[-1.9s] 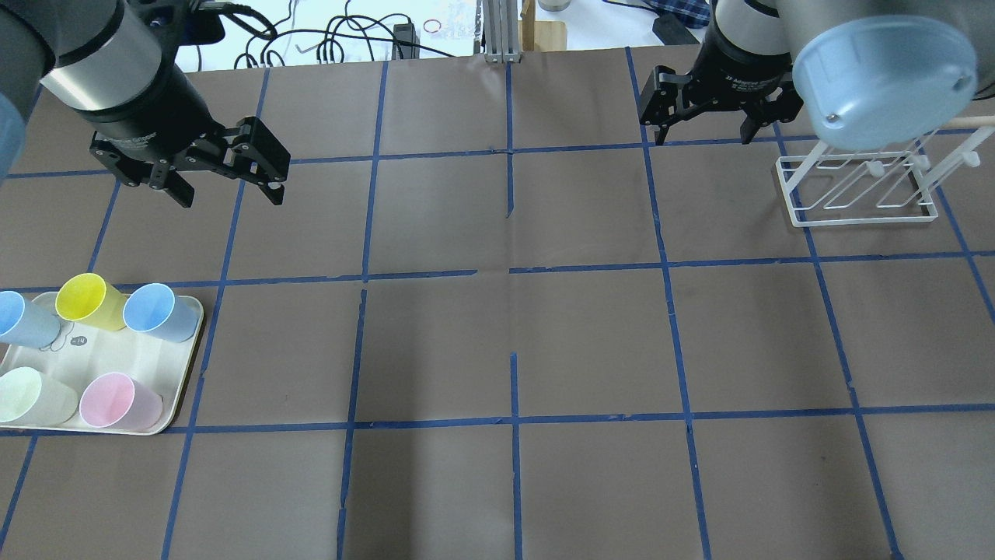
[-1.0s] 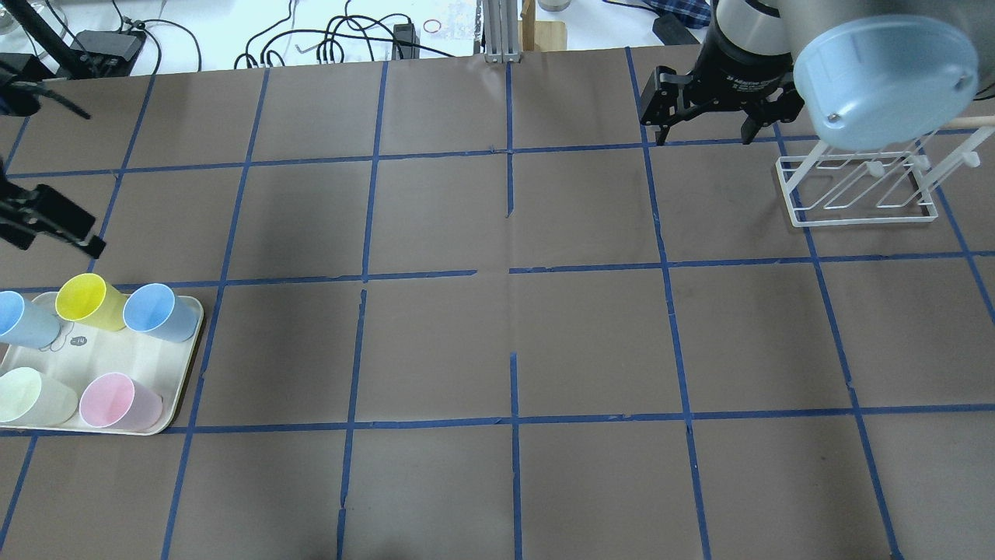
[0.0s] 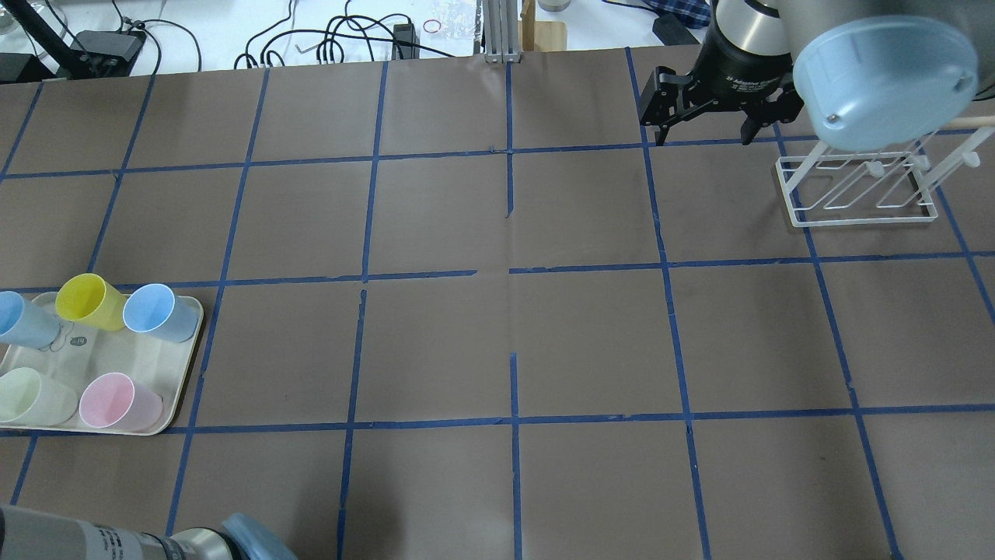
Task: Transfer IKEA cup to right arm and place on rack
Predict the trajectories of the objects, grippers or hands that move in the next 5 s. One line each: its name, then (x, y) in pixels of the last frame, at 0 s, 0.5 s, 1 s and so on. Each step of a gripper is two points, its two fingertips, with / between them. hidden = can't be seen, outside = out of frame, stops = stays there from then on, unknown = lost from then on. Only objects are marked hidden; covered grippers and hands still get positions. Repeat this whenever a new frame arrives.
light blue cup: (23, 320) (23, 320) (23, 320) (22, 322) (18, 328) (28, 280) (41, 226) (167, 175) (298, 157) (462, 141) (544, 100)
robot's left gripper: outside outside outside outside outside outside outside (135, 177)/(136, 176) (320, 172)/(320, 171) (453, 163)/(453, 161) (536, 125)/(536, 123)
robot's right gripper: (663, 137)/(741, 137) (663, 137)/(742, 137) (664, 137)/(742, 137) (665, 137)/(743, 137) (666, 135)/(745, 135) (658, 124)/(736, 128) (660, 89)/(728, 114) (684, 63)/(733, 117) (677, 72)/(721, 146) (677, 62)/(718, 152) (673, 38)/(703, 139)

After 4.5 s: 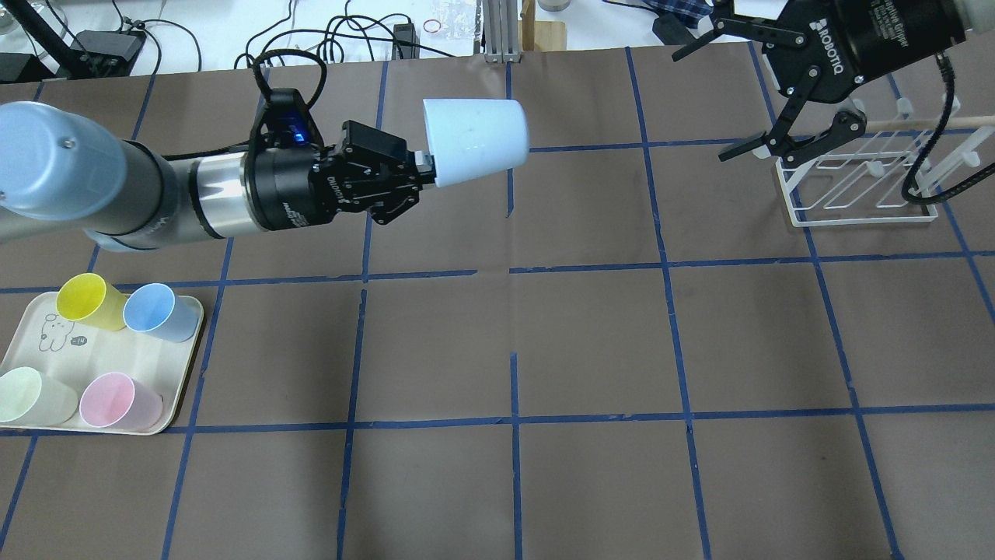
light blue cup: (474, 140) (549, 98) (572, 100) (586, 106) (592, 109) (592, 109) (592, 109) (589, 102) (588, 101) (592, 96) (633, 93)
robot's left gripper: (461, 162)/(461, 160) (540, 123)/(540, 121) (563, 133)/(563, 131) (578, 135)/(578, 133) (581, 137)/(580, 135) (581, 138)/(581, 136) (582, 138)/(582, 136) (582, 138)/(581, 136) (583, 140)/(582, 130) (543, 148)/(529, 85) (394, 187)/(376, 121)
robot's right gripper: (678, 61)/(718, 151) (673, 37)/(702, 138) (669, 26)/(688, 127) (620, 48)/(647, 146) (603, 62)/(634, 158) (600, 57)/(631, 153) (599, 55)/(627, 143) (598, 62)/(620, 132) (599, 60)/(620, 129) (603, 56)/(624, 124) (636, 46)/(658, 111)

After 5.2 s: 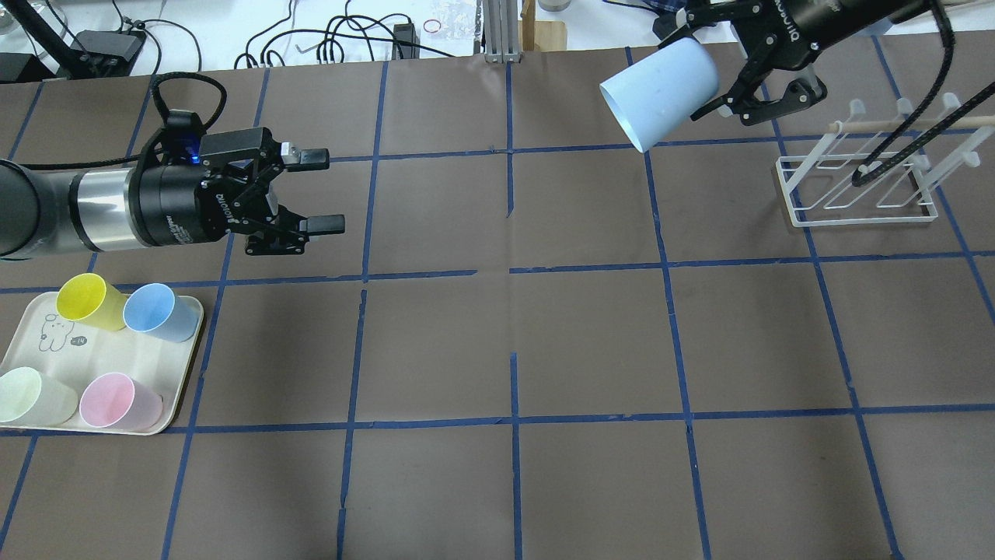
light blue cup: (659, 93) (743, 133) (798, 147) (836, 137) (866, 122) (878, 128) (879, 136) (872, 138) (858, 174) stops
robot's left gripper: (349, 212)/(335, 152) (300, 241)/(320, 194) (284, 238)/(339, 218) (202, 199)/(282, 197) (212, 179)/(297, 178) stops
robot's right gripper: (664, 50)/(690, 111) (737, 88)/(781, 129) (782, 125)/(837, 142) (802, 110)/(859, 111) (841, 99)/(896, 95) (855, 102)/(905, 97) (854, 110)/(902, 104) (847, 112)/(894, 107) (838, 111)/(904, 103) (851, 104)/(921, 98) (815, 105)/(887, 102)

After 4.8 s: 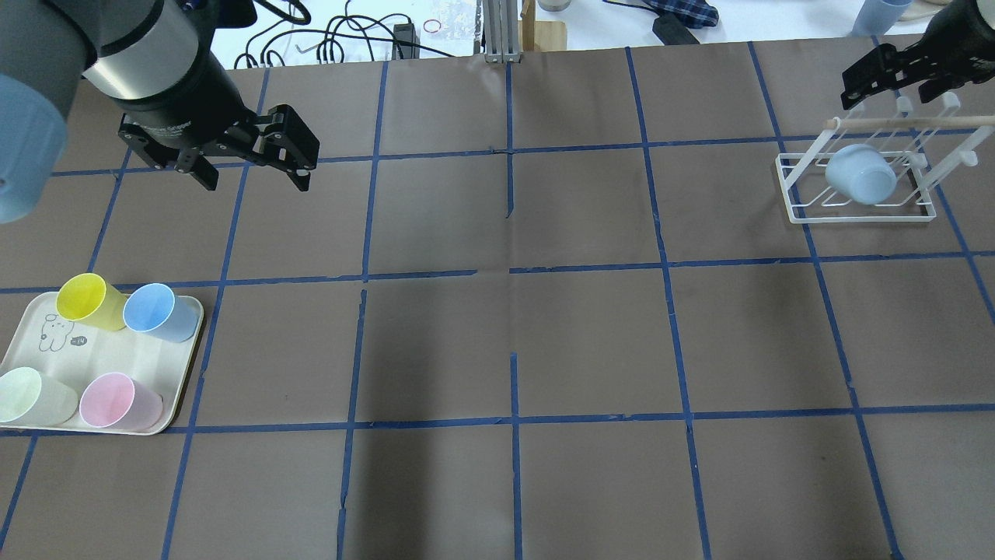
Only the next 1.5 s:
robot's right gripper: (837, 101)/(909, 96) (784, 112)/(860, 113) (715, 144)/(796, 144) (678, 162)/(760, 156)

